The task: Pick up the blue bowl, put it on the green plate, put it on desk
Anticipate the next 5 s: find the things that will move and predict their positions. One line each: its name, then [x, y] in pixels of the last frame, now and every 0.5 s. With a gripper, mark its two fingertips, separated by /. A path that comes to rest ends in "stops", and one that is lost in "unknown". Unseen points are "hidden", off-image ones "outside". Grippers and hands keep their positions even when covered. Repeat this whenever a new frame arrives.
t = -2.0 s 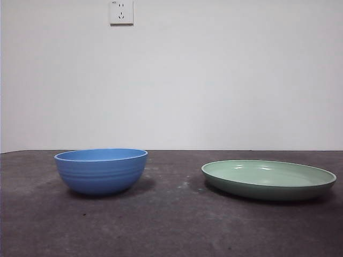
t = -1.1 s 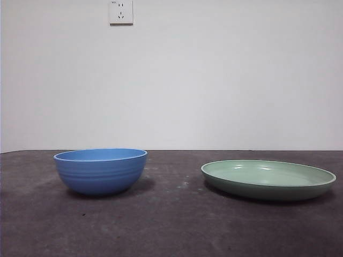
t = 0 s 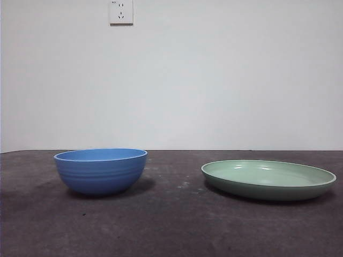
blue bowl: [101, 171] [101, 171] [101, 171] [101, 171] [101, 171] [100, 171] [156, 107] [224, 110] [256, 162] [257, 166] [257, 166]
left gripper: outside outside [16, 28]/[47, 4] [36, 110]/[72, 100] [52, 160]/[83, 154] [64, 163]/[74, 163] [117, 100]/[124, 100] [183, 103]/[189, 104] [214, 154]/[221, 155] [215, 153]/[228, 150] [206, 124]/[224, 121]

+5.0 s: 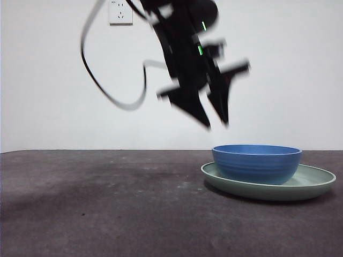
blue bowl: [257, 166] [257, 166] [257, 166] [257, 166] [257, 166] [257, 166] [256, 166] [248, 140] [189, 114] [151, 141] [150, 166]
green plate: [269, 180] [269, 180] [269, 180] [269, 180] [269, 180] [269, 180] [267, 180] [261, 155] [200, 129] [160, 156] [160, 181]
left gripper: [209, 128]/[227, 125] [144, 32]/[163, 22] [94, 34]/[112, 11] [80, 35]/[96, 7] [79, 34]/[94, 5] stops
right gripper: outside outside outside outside [329, 102]/[342, 110] [314, 155]/[340, 164] [314, 178]/[325, 181] [307, 148]/[315, 150] [250, 125]/[257, 126] [214, 152]/[222, 153] [214, 178]/[222, 180]

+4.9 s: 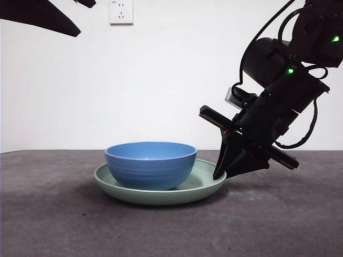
left gripper: [78, 35]/[94, 5] [78, 35]/[94, 5] [78, 35]/[94, 5] [78, 35]/[94, 5] [79, 33]/[93, 7] [82, 27]/[90, 14] [84, 23]/[88, 17] [77, 12]/[81, 6] outside outside outside
right gripper: [215, 179]/[222, 179] [212, 161]/[228, 170] [246, 86]/[263, 96] [292, 16]/[306, 37] [294, 15]/[307, 34] [296, 19]/[305, 30] [297, 21]/[303, 27] stops

